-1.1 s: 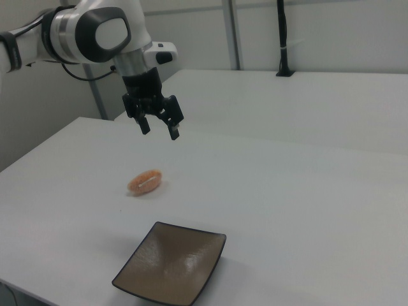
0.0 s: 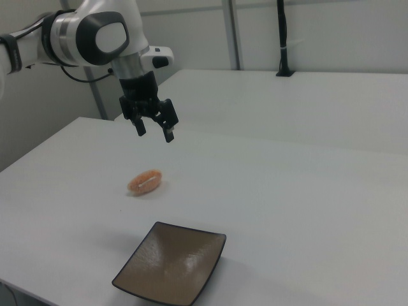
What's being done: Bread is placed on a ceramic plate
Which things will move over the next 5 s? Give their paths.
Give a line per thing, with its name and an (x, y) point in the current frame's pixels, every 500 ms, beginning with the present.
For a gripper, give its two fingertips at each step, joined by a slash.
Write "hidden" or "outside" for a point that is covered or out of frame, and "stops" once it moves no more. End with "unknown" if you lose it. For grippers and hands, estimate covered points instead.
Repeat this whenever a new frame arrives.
orange bread roll: (145, 182) (145, 182) (145, 182) (145, 182) (145, 182) (145, 182) (146, 180) (139, 171) (135, 166) (148, 186) (156, 212)
gripper: (170, 141)/(145, 135) (171, 140)/(153, 128) (160, 159)/(145, 146) (155, 175)/(141, 164) (154, 187)/(141, 176) (153, 190)/(144, 182) (152, 187)/(147, 182) (147, 171)/(141, 167) (144, 171)/(134, 169) (162, 189)/(149, 187) (170, 231)/(157, 227)

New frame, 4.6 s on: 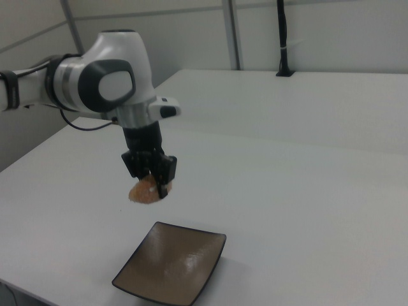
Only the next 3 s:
orange bread roll: (150, 189) (158, 217) (165, 246) (171, 265) (174, 267) stops
gripper: (164, 197)/(151, 194) (175, 237)/(162, 233) (188, 248)/(160, 239) (193, 225)/(165, 217) (188, 170)/(163, 160) (161, 143)/(135, 136) (157, 142)/(131, 139)

